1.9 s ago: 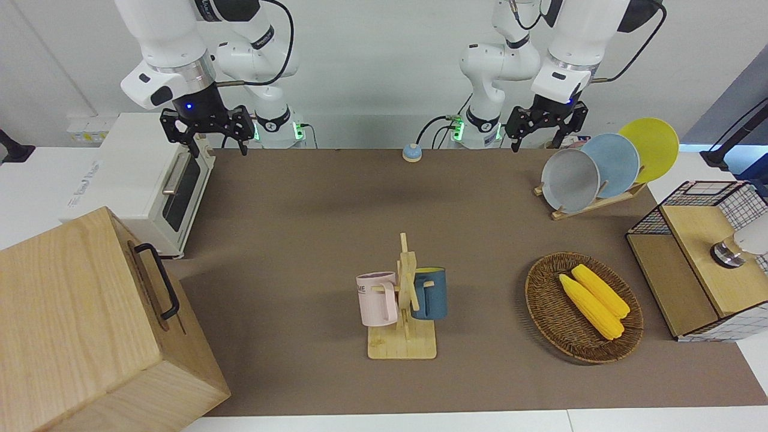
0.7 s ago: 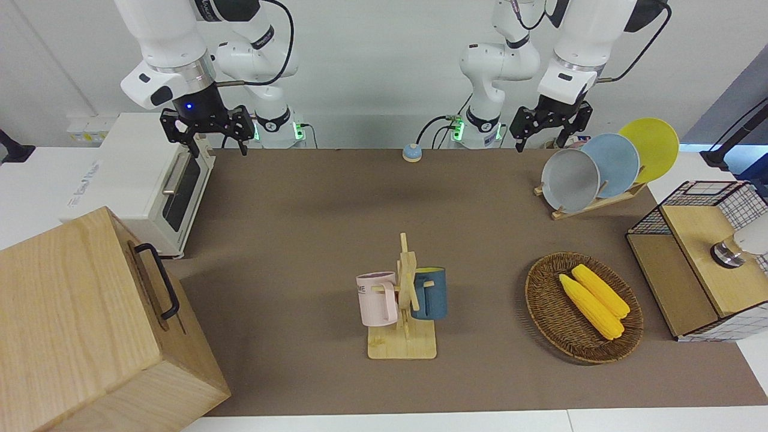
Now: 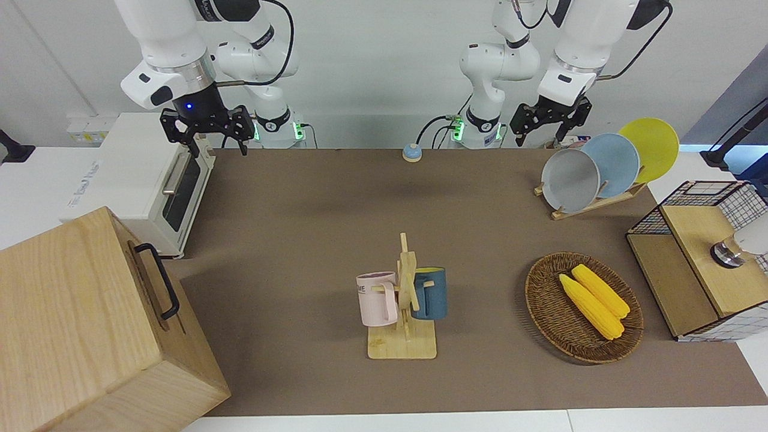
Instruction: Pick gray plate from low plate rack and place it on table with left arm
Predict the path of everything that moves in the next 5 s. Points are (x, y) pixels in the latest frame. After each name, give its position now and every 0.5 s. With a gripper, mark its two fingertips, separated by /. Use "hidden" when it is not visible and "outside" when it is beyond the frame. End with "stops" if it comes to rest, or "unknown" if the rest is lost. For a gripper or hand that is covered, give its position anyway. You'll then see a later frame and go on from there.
robot's left gripper: (521, 144)/(558, 139) (542, 146)/(580, 139) (566, 149)/(605, 142) (571, 160)/(609, 154) (587, 169)/(624, 166) (580, 177)/(615, 174) (573, 182)/(605, 180) (583, 183)/(590, 183) (583, 183)/(586, 183) (584, 182)/(587, 182) (590, 173)/(594, 173)

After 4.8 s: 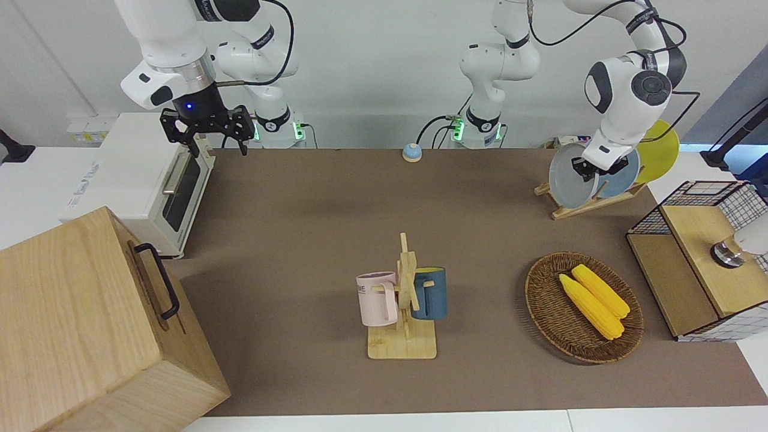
gray plate: (575, 175) (585, 163) (567, 159) (548, 155) (531, 161) (522, 174) (516, 181) (508, 184) (500, 187) (487, 192) (484, 193)
robot's left gripper: (587, 178)/(590, 178) (597, 165)/(600, 164) (596, 153)/(599, 153) (566, 153)/(569, 154) (541, 164)/(543, 165) (539, 181)/(541, 181) (526, 186)/(527, 187) (515, 192)/(517, 192) (511, 195)/(513, 195) (498, 196)/(512, 200) (501, 194)/(524, 202)

